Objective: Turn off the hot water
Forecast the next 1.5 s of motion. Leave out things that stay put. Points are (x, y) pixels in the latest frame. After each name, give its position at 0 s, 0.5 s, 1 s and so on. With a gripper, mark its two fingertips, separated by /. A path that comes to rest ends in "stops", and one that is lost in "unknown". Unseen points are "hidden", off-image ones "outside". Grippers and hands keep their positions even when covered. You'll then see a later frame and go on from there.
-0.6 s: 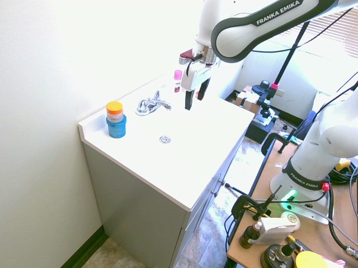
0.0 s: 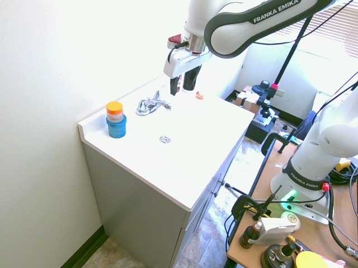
gripper: (173, 95)/(190, 85) (156, 93)/(173, 85) (152, 99)/(169, 89) (151, 103)/(168, 93)

